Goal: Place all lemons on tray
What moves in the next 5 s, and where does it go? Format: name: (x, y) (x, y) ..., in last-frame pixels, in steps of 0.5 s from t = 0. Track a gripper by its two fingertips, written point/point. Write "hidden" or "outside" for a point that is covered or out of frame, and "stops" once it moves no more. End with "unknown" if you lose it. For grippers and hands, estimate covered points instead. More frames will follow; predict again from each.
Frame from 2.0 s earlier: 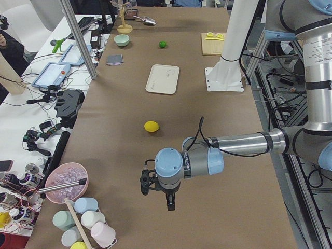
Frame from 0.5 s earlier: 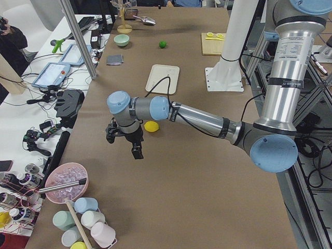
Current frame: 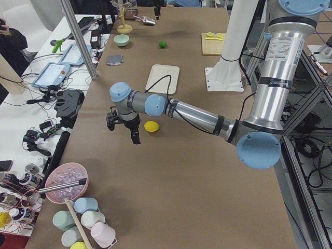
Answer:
yellow lemon: (151, 127) (151, 127) (151, 127) (151, 127) (151, 127) (151, 127) (153, 126) (153, 124) (151, 123) (149, 121) (145, 105)
green lime: (162, 45) (162, 45) (162, 45) (162, 45) (162, 45) (162, 45) (163, 45) (162, 45) (158, 47) (153, 49) (154, 56)
robot's left gripper: (138, 143)/(137, 128) (142, 123)/(140, 110) (144, 120)/(143, 108) (144, 128)/(144, 116) (146, 128)/(146, 116) (149, 129)/(150, 117) (150, 129)/(151, 119) (151, 129)/(152, 120) (151, 128)/(152, 120) (145, 126)/(146, 117) (136, 110)/(137, 101)
robot's right gripper: (157, 20)/(159, 15) (159, 31)/(159, 26) (159, 39)/(160, 34) (157, 41)/(158, 36) (158, 44)/(158, 39) (160, 46)/(160, 41) (162, 47)/(162, 43) (162, 46)/(162, 43) (156, 46)/(156, 44) (151, 51)/(151, 49) (153, 61)/(151, 59)

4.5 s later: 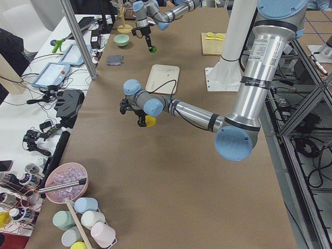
yellow lemon: (149, 121) (145, 105) (141, 90) (140, 77) (147, 71) (151, 69) (156, 67) (161, 72) (163, 75) (164, 78) (164, 78)
green lime: (153, 49) (154, 56) (156, 63) (157, 68) (158, 68) hidden hidden hidden hidden (158, 68) (158, 68)
robot's left gripper: (145, 126)/(146, 117) (136, 110)/(137, 101) (132, 92)/(133, 84) (135, 82)/(135, 74) (143, 75)/(143, 69) (148, 70)/(148, 64) (155, 73)/(155, 67) (161, 78)/(160, 73) (162, 79)/(162, 73) (161, 79)/(160, 70) (149, 85)/(149, 76)
robot's right gripper: (151, 51)/(151, 49) (153, 61)/(151, 59) (157, 67)/(155, 65) (156, 64)/(153, 61) (150, 55)/(148, 52) (150, 43)/(148, 41) (157, 32)/(156, 30) (156, 21)/(155, 17) (157, 10)/(158, 6) (160, 4)/outside (162, 3)/outside

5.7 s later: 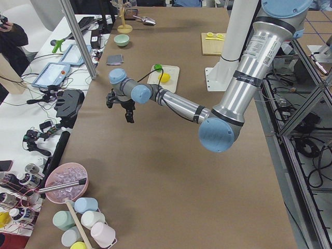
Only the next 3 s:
robot's left gripper: (133, 122)/(134, 110) (141, 146)/(142, 131) (152, 151)/(154, 136) (158, 161)/(160, 144) (164, 178)/(165, 160) (166, 183)/(166, 164) (167, 184)/(166, 165)

